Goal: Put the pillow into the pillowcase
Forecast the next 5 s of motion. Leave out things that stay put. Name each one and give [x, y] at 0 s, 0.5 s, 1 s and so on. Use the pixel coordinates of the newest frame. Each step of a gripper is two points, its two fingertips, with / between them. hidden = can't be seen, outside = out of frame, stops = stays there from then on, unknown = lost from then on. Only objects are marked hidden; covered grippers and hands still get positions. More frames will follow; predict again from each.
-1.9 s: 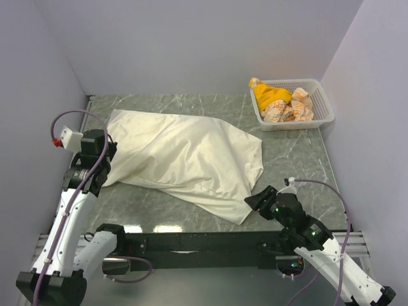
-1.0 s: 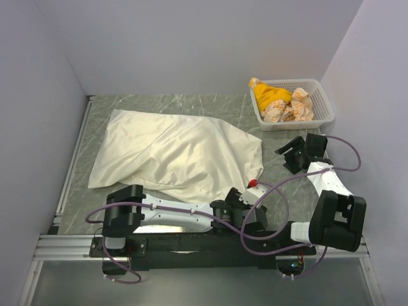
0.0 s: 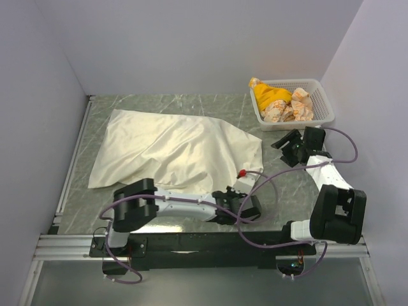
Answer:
cream pillowcase: [181, 158] [176, 157] [173, 156] [173, 156] [173, 155] [176, 155] [177, 153] [185, 148] [190, 122] [213, 81] [199, 118]
robot's left gripper: [234, 202]/[234, 202] [201, 205]/[201, 205] [185, 201]/[185, 201] [179, 201]/[179, 201] [178, 201]/[178, 201] [166, 184]/[166, 184] [154, 145]/[154, 145] [152, 103]/[152, 103] [150, 100]/[150, 100] [76, 31]/[76, 31] [92, 5]/[92, 5]
robot's right gripper: [272, 145]/[280, 157] [255, 150]/[264, 159] [250, 150]/[256, 159] [250, 151]/[252, 157] [248, 155]/[248, 155] [261, 137]/[261, 137] [258, 139]/[258, 139] [267, 71]/[267, 71] [270, 89]/[270, 89] [379, 10]/[379, 10] [304, 8]/[304, 8]

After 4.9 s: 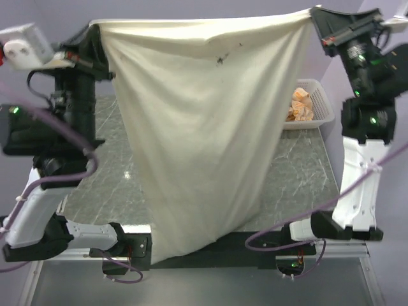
cream pillowcase: [201, 122] [182, 89] [183, 113] [186, 152] [180, 153] [177, 129] [179, 145] [180, 151] [180, 152] [180, 152] [181, 156]
robot's left gripper: [95, 20]/[95, 20] outside [59, 29]/[59, 29] [118, 146]/[118, 146] [130, 156]/[130, 156] [124, 124]/[124, 124] [125, 183]/[127, 179] [114, 179]/[118, 168] [129, 186]/[134, 175] [129, 181]/[137, 165] [127, 171]/[136, 154]
robot's right gripper: [315, 7]/[315, 7] outside [294, 57]/[294, 57] [260, 142]/[260, 142] [233, 130]/[233, 130] [240, 111]/[240, 111] [259, 175]/[259, 176] [261, 172]/[269, 179] [237, 190]/[248, 195] [235, 194]/[243, 199] [245, 203]/[245, 203]

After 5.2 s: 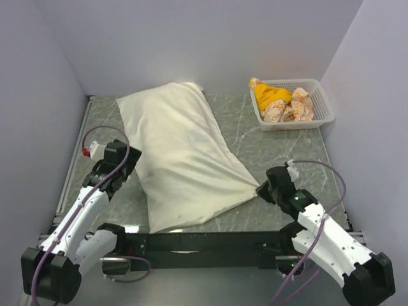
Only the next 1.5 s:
robot's left gripper: [128, 168]/[138, 151] [130, 162]/[141, 145] [147, 158]/[165, 146] [148, 160]/[168, 151]
robot's right gripper: [257, 191]/[257, 191] [253, 201]/[254, 201] [244, 166]/[262, 174] [234, 149]/[253, 154]

